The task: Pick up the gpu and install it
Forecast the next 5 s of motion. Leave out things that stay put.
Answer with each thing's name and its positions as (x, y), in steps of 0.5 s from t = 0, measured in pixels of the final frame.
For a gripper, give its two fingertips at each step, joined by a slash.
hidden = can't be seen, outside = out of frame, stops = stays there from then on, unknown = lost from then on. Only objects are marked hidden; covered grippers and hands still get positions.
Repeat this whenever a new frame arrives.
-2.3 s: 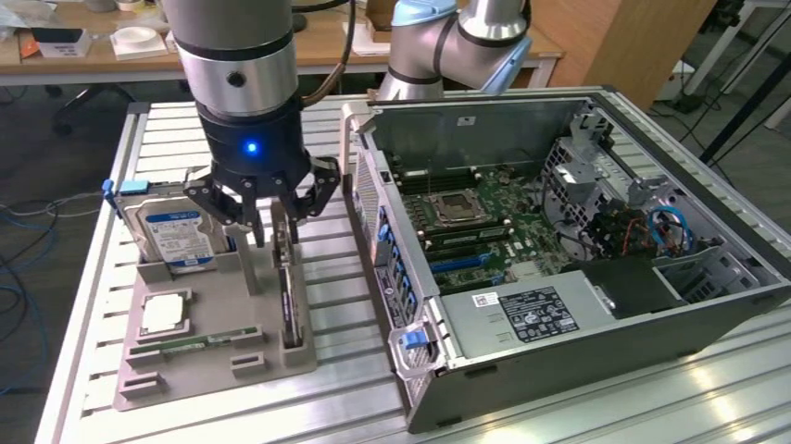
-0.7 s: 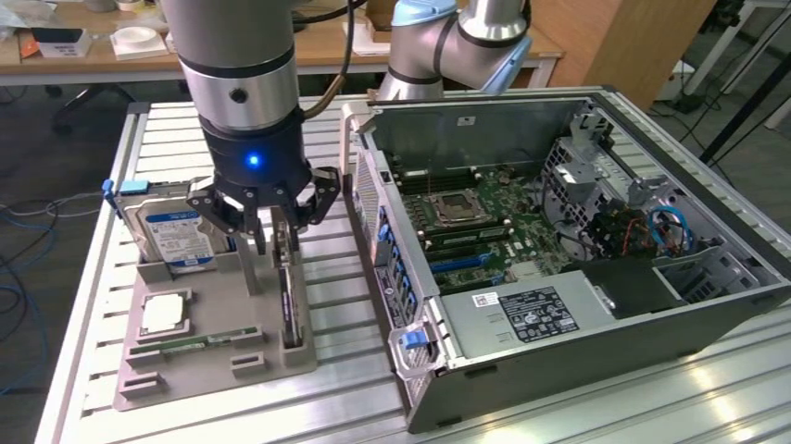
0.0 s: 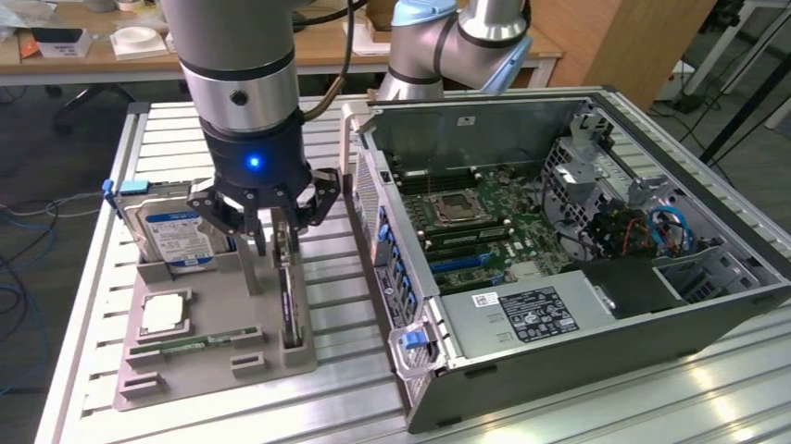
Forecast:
gripper: (294, 246)/(264, 249) (294, 248)/(265, 251) (295, 251)/(265, 254) (295, 252)/(266, 256) (296, 254)/(266, 257) (297, 256)/(268, 259) (299, 257)/(270, 260) (301, 261)/(272, 264) (302, 265)/(273, 268) (303, 269)/(274, 273) (303, 274)/(274, 277)

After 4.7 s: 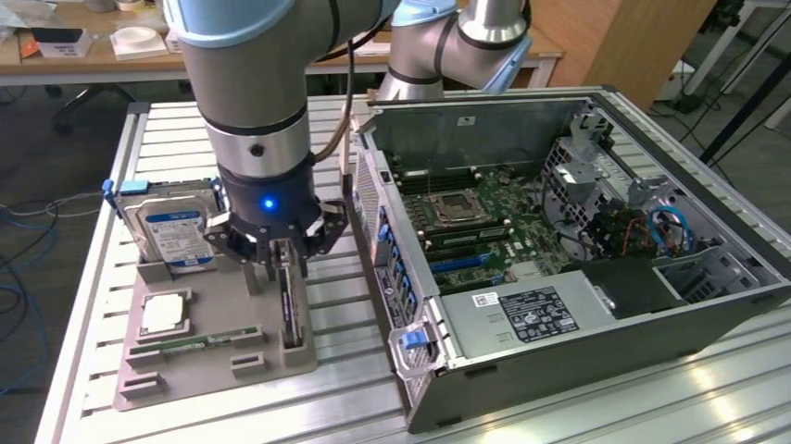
gripper: (303, 271)/(274, 275) (303, 274)/(274, 277) (303, 274)/(275, 278) (303, 276)/(275, 279) (303, 277)/(274, 280) (303, 278)/(274, 282) (302, 281)/(274, 284) (301, 283)/(273, 287) stops

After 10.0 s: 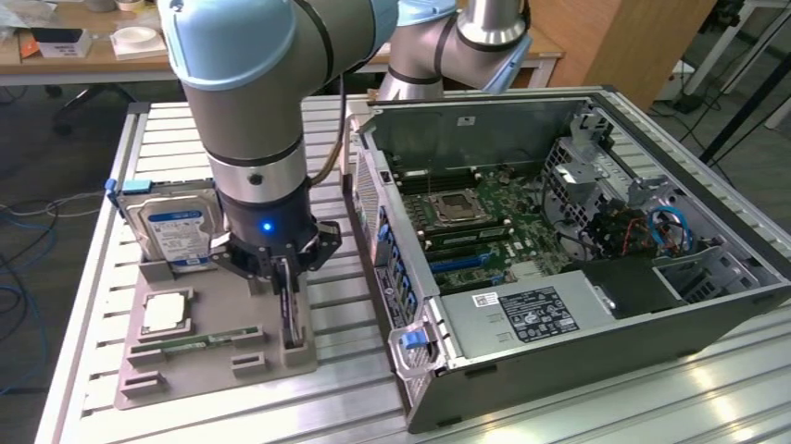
graphics card: (287, 280) (286, 277) (285, 275) (285, 272) (284, 269) (284, 266) (283, 263) (283, 260) (282, 255) (281, 250) (280, 245)
gripper: (294, 286)/(280, 288) (293, 283)/(279, 285) (293, 280)/(279, 282) (293, 278)/(278, 279) (292, 275)/(278, 276) (292, 272)/(277, 273) (291, 269)/(276, 270) (291, 265)/(276, 267) (290, 260)/(275, 262) (290, 255)/(274, 257) (289, 249)/(273, 251)

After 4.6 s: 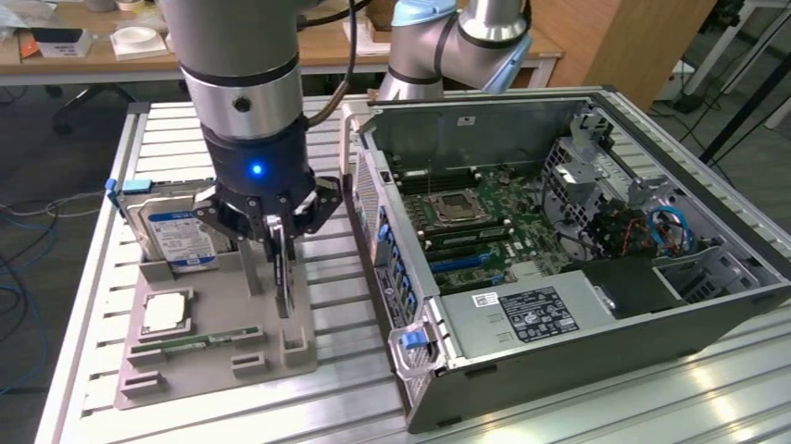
graphics card: (281, 249) (280, 244) (279, 240) (278, 235) (277, 231) (276, 226) (275, 220) (275, 214) (274, 209) (273, 203) (272, 197)
gripper: (289, 254)/(274, 255) (289, 248)/(273, 250) (288, 242)/(271, 244) (287, 237)/(271, 238) (287, 232)/(270, 233) (286, 226)/(269, 227) (285, 220)/(268, 222) (284, 215)/(267, 216) (284, 209)/(266, 210) (283, 203)/(265, 204) (282, 196)/(263, 198)

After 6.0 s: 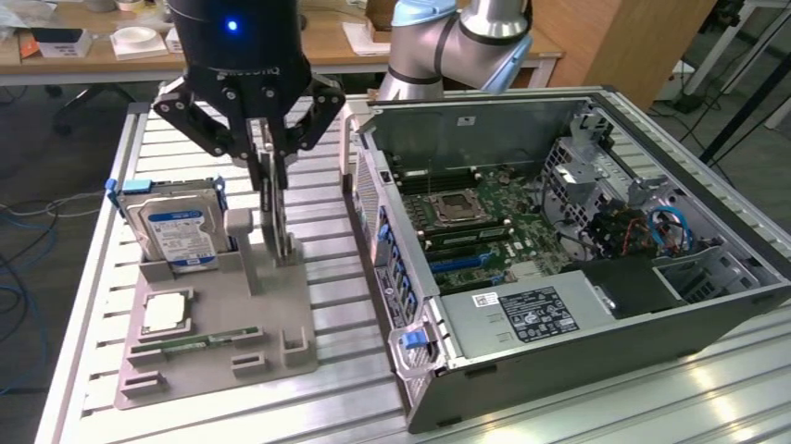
graphics card: (269, 185) (268, 181) (269, 180) (271, 180) (275, 180) (279, 179) (282, 179) (286, 178) (289, 178) stops
gripper: (280, 183)/(261, 184) (280, 178)/(260, 180) (280, 178)/(261, 180) (282, 178)/(262, 179) (285, 178)/(265, 179) (289, 177)/(269, 179) (293, 177)/(274, 178) (293, 177)/(274, 178) (296, 177)/(277, 178) (300, 176)/(281, 178) (303, 176)/(284, 177)

